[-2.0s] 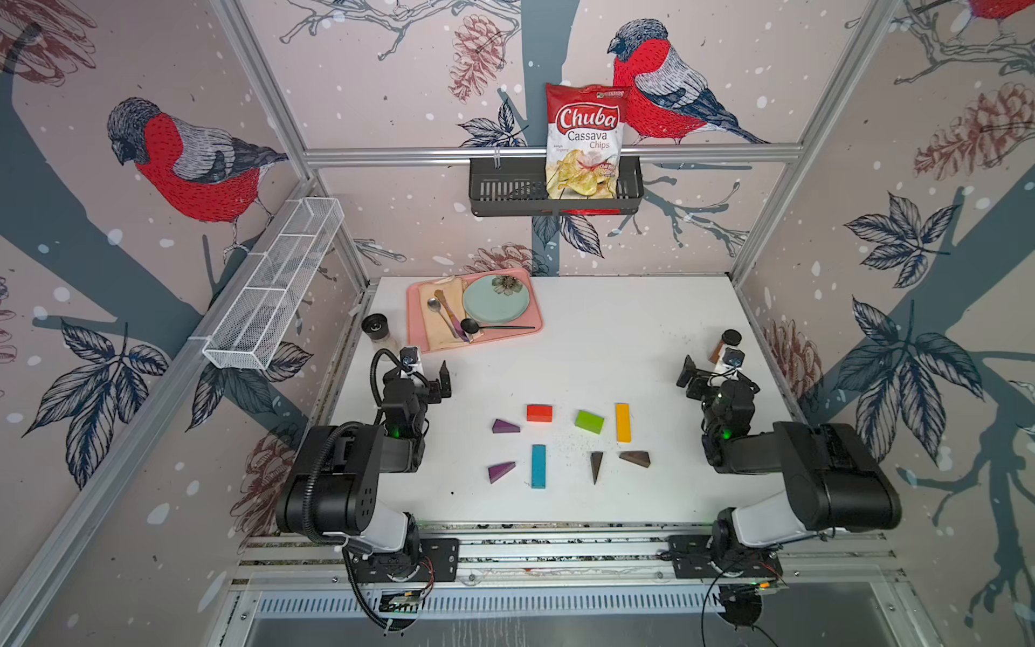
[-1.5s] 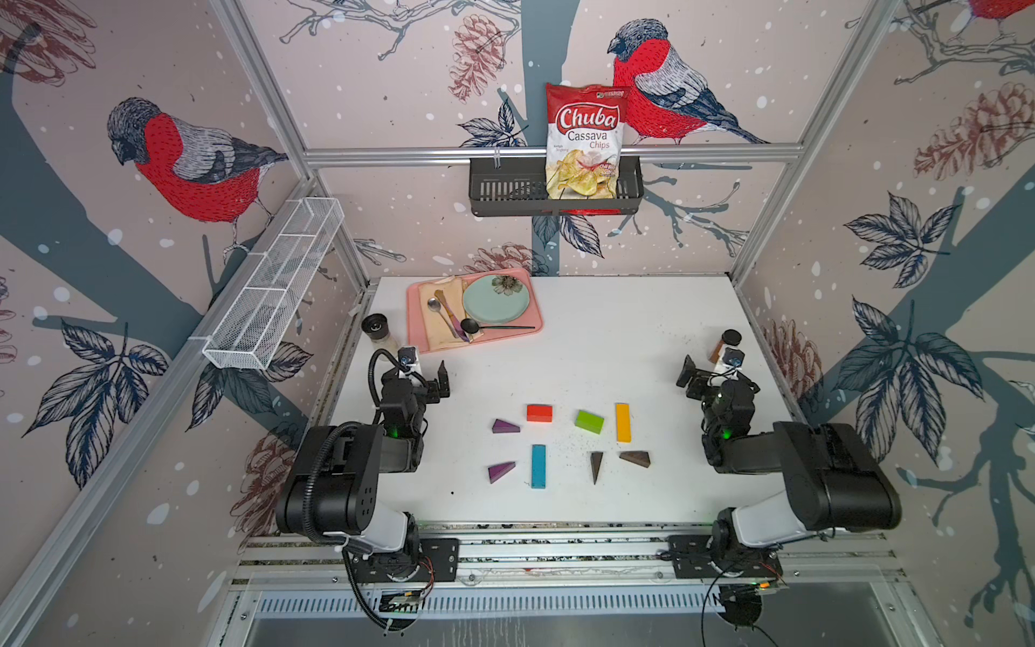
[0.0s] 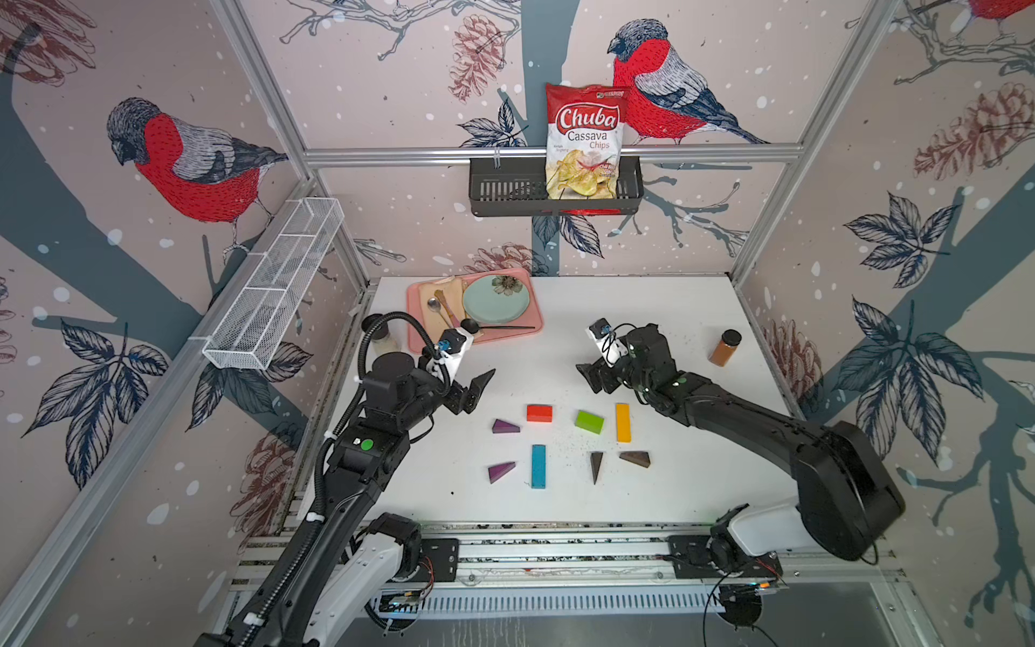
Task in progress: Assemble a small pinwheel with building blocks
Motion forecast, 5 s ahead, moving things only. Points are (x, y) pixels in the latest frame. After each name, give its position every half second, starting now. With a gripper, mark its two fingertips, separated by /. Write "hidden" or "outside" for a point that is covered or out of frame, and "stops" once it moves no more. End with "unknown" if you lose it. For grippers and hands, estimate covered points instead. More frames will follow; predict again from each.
red rectangular block: (539, 412) (539, 412) (539, 412) (539, 412) (539, 412) (547, 406) (548, 385) (546, 385) (544, 385) hidden hidden
robot's left gripper: (462, 346)/(493, 370) (517, 371)/(524, 398) (537, 391)/(537, 412) (541, 395)/(541, 416) (544, 402)/(543, 421) (548, 403)/(548, 413) (549, 381)/(552, 391) (542, 379)/(548, 395) (542, 362)/(554, 390) (563, 389)/(564, 422) (585, 395)/(582, 425)
robot's right gripper: (577, 367)/(602, 345) (597, 378)/(631, 358) (591, 403)/(625, 384) (578, 436)/(611, 410) (587, 431)/(620, 407) (588, 429)/(623, 405) (592, 424)/(627, 402) (592, 424)/(626, 402) (592, 424)/(626, 402) (652, 393)/(693, 390) (645, 398)/(686, 394)

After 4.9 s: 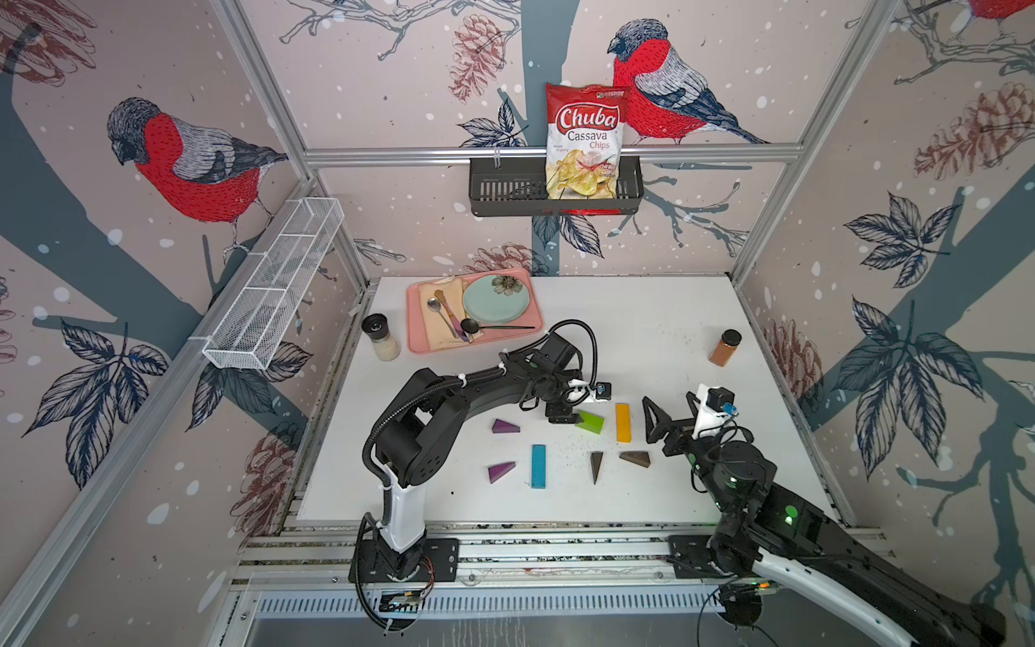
green rectangular block: (589, 421) (590, 422) (585, 428) (568, 423) (551, 412) (548, 405) (548, 404) (547, 400) (547, 398) hidden hidden
robot's left gripper: (584, 391)/(582, 421) (589, 407)/(586, 431) (588, 416)/(587, 428) (564, 422)/(566, 435) (544, 409)/(548, 420) (544, 400)/(548, 412) (542, 394)/(549, 413) (547, 398)/(550, 410) (549, 415)/(552, 425) (547, 411)/(550, 420) (547, 404)/(551, 414)
robot's right gripper: (644, 399)/(686, 394) (645, 399)/(686, 394) (637, 400)/(678, 392) (602, 418)/(637, 395) stops

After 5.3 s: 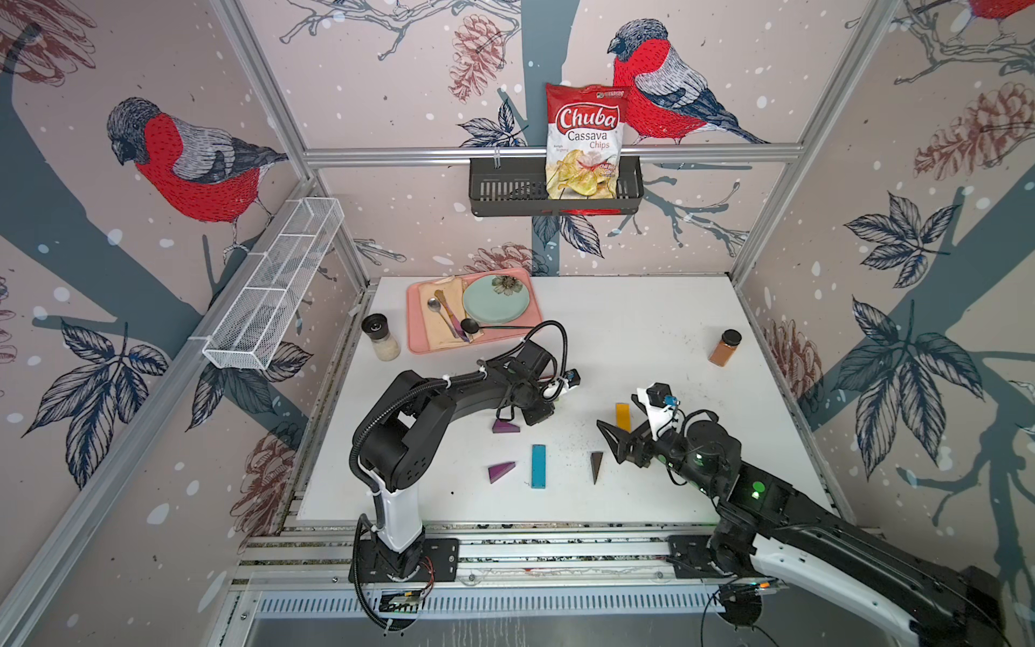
purple wedge block: (505, 427) (505, 427) (505, 427) (505, 427) (505, 427) (505, 427) (506, 425) (506, 419) (504, 405) (505, 376) (512, 367)
robot's left gripper: (548, 404)/(551, 413) (528, 392)/(533, 404) (489, 403)/(498, 425) (492, 414)/(499, 434) (496, 415)/(501, 434) (498, 416)/(502, 432) (501, 418)/(504, 430) (503, 419)/(506, 430) (499, 398)/(502, 408) (500, 365)/(500, 375) (511, 360)/(510, 370)
robot's right gripper: (599, 421)/(631, 397) (591, 420)/(624, 396) (559, 434)/(583, 401) (557, 449)/(577, 412) (557, 449)/(578, 413) (557, 449)/(577, 413) (557, 450)/(577, 414) (557, 450)/(577, 414) (562, 440)/(584, 405) (567, 431)/(589, 398) (570, 427)/(592, 395)

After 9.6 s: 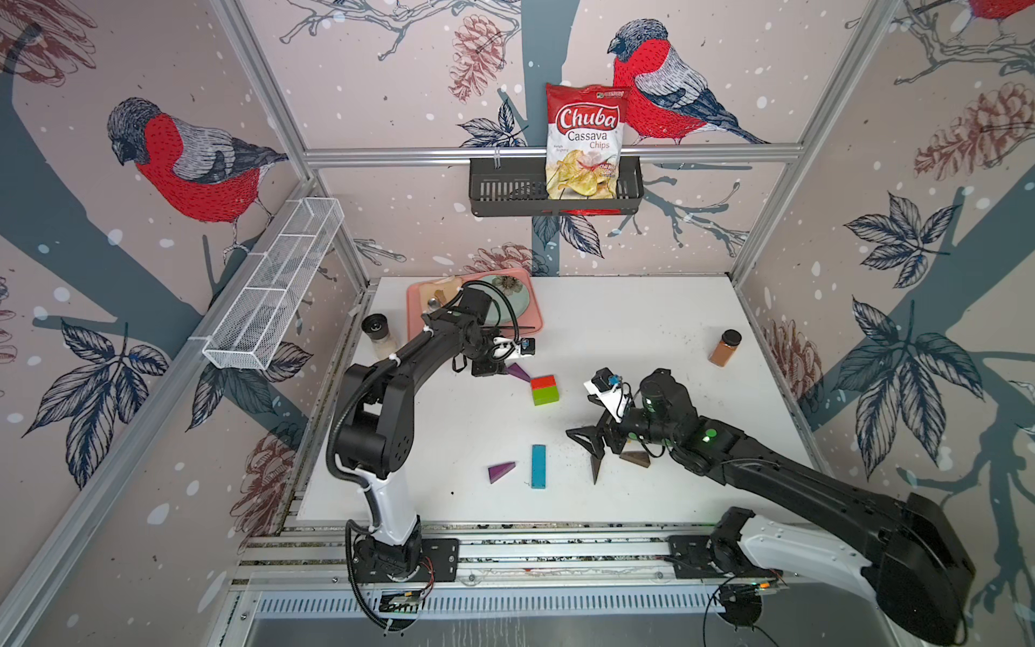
robot's left gripper: (507, 357)/(507, 373) (488, 398)/(496, 418) (514, 387)/(529, 402) (501, 448)/(520, 456) (476, 469)/(498, 472) (481, 470)/(503, 474) (489, 468)/(506, 472) (490, 468)/(506, 472) (489, 471)/(503, 474) (494, 470)/(505, 473) (512, 432)/(522, 436)
robot's right gripper: (567, 433)/(587, 399) (569, 429)/(595, 400) (571, 435)/(599, 407) (577, 438)/(606, 411) (582, 437)/(611, 411) (582, 436)/(611, 410) (582, 436)/(611, 410) (581, 436)/(610, 411) (581, 436)/(610, 410) (581, 436)/(610, 410) (605, 400)/(638, 387)

